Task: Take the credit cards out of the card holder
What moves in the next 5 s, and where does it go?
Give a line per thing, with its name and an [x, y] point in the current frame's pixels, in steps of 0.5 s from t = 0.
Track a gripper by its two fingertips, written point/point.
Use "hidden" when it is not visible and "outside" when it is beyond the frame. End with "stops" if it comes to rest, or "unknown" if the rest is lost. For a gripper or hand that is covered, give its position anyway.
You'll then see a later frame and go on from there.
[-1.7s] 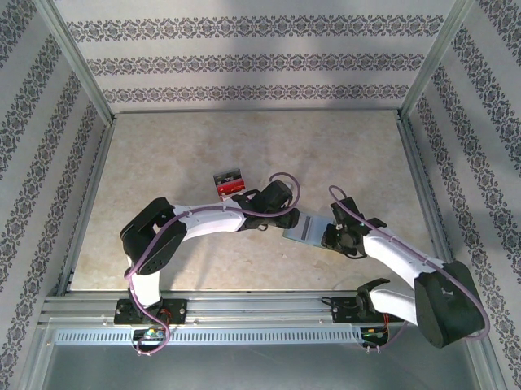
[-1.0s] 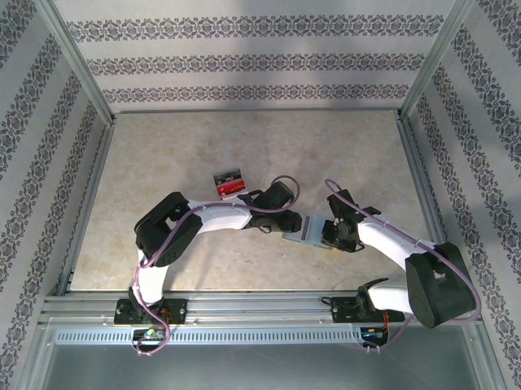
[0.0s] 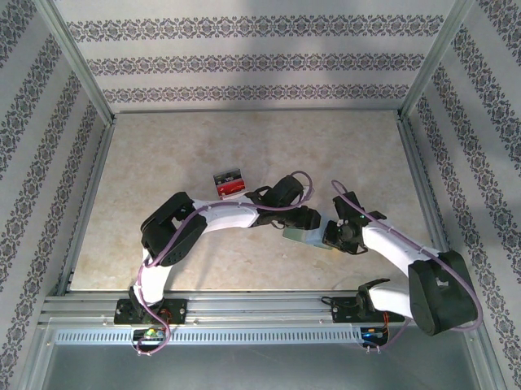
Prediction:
blue card holder: [309, 230] [309, 230] [309, 230] [303, 227] [304, 227] [303, 227] [303, 226] [299, 225] [290, 224] stops
white and pink credit card: [313, 227] [315, 228] [317, 228] [313, 226] [313, 227] [311, 225] [310, 225] [306, 225] [296, 223] [290, 220] [278, 212]
robot's left gripper: [310, 223]/[319, 224] [297, 221]/[314, 224] [281, 200]/[304, 204] [299, 217]/[308, 218] [300, 223]/[310, 224] [300, 224]/[309, 224] [301, 223]/[302, 223] [300, 222]/[300, 222] [286, 220]/[286, 220] [283, 219]/[284, 219] [281, 217]/[282, 217]
robot's right gripper: [326, 241]/[331, 244] [326, 241]/[331, 243] [327, 241]/[332, 243] [325, 229]/[329, 231] [319, 228]/[320, 228] [315, 226]/[316, 226] [315, 225]/[316, 226] [314, 225]/[315, 226] [307, 223]/[308, 224] stops

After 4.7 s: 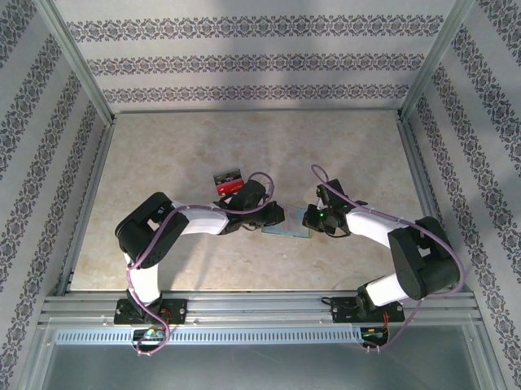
white and pink credit card: [288, 219] [271, 207] [254, 195] [240, 187] [238, 191] [236, 195] stops
robot's left gripper: [283, 217]/[284, 217] [277, 216]/[278, 216] [269, 201]/[269, 201] [235, 185]/[235, 185] [233, 189]/[233, 189] [236, 190]/[236, 190] [234, 184]/[234, 184] [236, 193]/[236, 193] [236, 197]/[236, 198] [219, 181]/[230, 197] [162, 189]/[190, 198]
robot's right gripper: [306, 222]/[307, 223] [305, 221]/[307, 222] [308, 221]/[311, 223] [312, 210]/[333, 217] [319, 214]/[346, 223] [324, 215]/[351, 224] [324, 215]/[351, 224] [324, 215]/[351, 224] [323, 215]/[351, 224] [333, 203]/[362, 210] [351, 202]/[381, 207]

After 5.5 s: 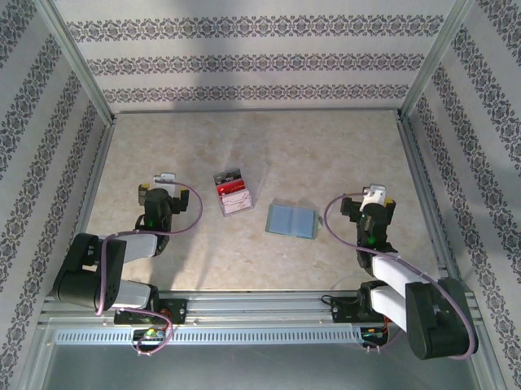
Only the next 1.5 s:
robot's right gripper: [352, 194]/[382, 198] [347, 181]/[376, 185] [340, 175]/[368, 177] [338, 175]/[365, 176]

